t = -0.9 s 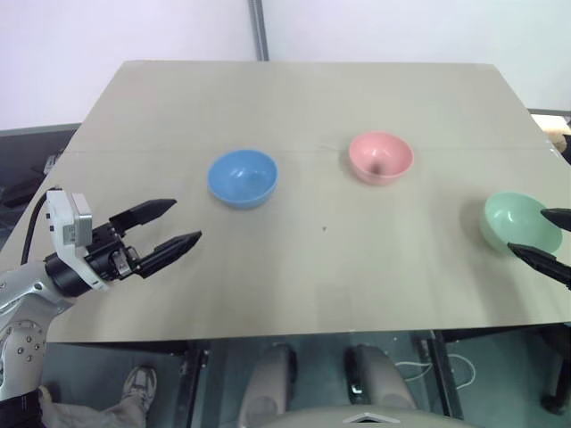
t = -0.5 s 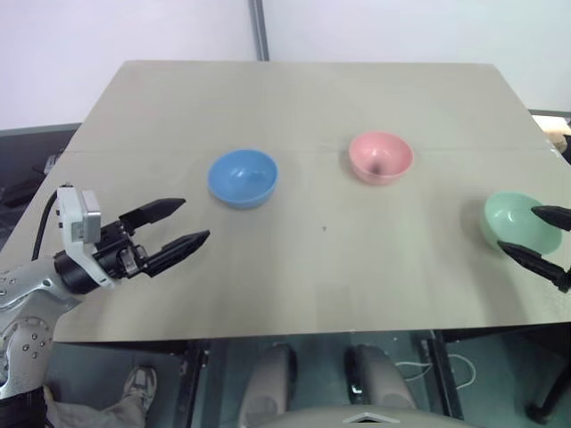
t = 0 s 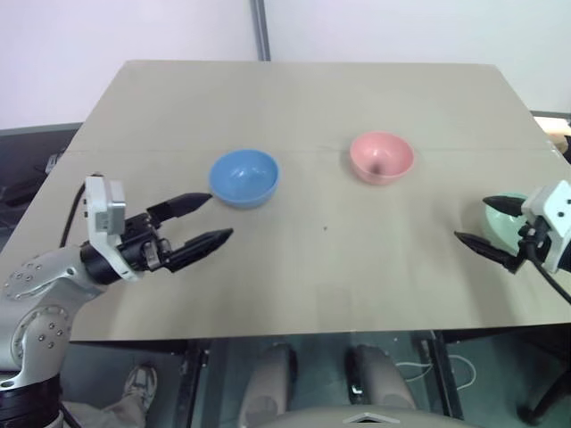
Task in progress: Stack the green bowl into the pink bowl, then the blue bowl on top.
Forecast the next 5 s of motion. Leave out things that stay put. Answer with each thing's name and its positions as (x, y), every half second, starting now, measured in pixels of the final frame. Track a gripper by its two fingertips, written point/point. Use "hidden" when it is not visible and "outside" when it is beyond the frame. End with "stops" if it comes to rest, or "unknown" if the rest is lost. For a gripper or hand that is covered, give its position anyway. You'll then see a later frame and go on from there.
pink bowl: (380, 158) (380, 158) (380, 158) (378, 158) (375, 158) (362, 163) (347, 170) (315, 206) (319, 219) (317, 221) (313, 220)
green bowl: (521, 225) (524, 221) (527, 217) (521, 217) (515, 217) (515, 217) (515, 217) (515, 217) (515, 217) (447, 218) (362, 220)
left gripper: (212, 195)/(234, 230) (226, 197)/(242, 240) (239, 199)/(251, 251) (235, 200)/(248, 249) (230, 201)/(245, 246) (209, 208)/(225, 251) (194, 215)/(208, 259) (190, 196)/(202, 234) (208, 189)/(219, 227) (209, 190)/(222, 226) (205, 193)/(221, 227)
right gripper: (483, 200)/(454, 233) (492, 212)/(468, 232) (501, 225)/(483, 231) (462, 192)/(442, 208) (416, 151)/(393, 179) (365, 172)/(351, 195) (342, 195)/(332, 207) (326, 211)/(316, 239) (440, 207)/(416, 232) (411, 210)/(389, 231) (339, 214)/(325, 234)

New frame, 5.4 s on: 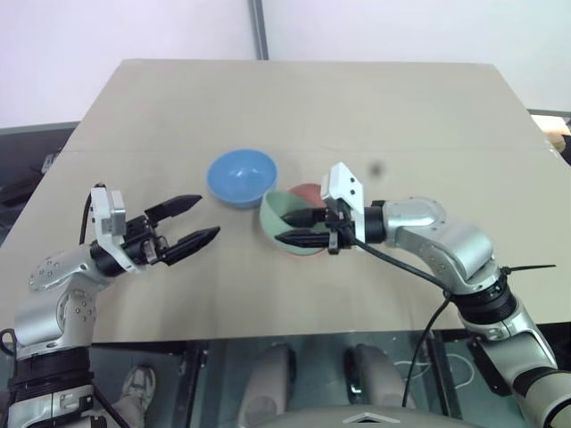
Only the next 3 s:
green bowl: (294, 222) (308, 214) (309, 210) (309, 209) (312, 209) (315, 210) (309, 207)
blue bowl: (242, 179) (242, 179) (239, 180) (237, 181) (258, 153) (301, 174) (309, 198)
left gripper: (203, 196)/(220, 228) (199, 186)/(223, 219) (213, 180)/(229, 219) (222, 188)/(228, 218) (249, 182)/(252, 193) (282, 183)/(281, 208) (289, 176)/(293, 209)
right gripper: (281, 218)/(274, 236) (323, 185)/(310, 224) (373, 170)/(352, 216) (390, 170)/(367, 219) (388, 170)/(365, 220) (396, 169)/(371, 216) (403, 172)/(376, 217)

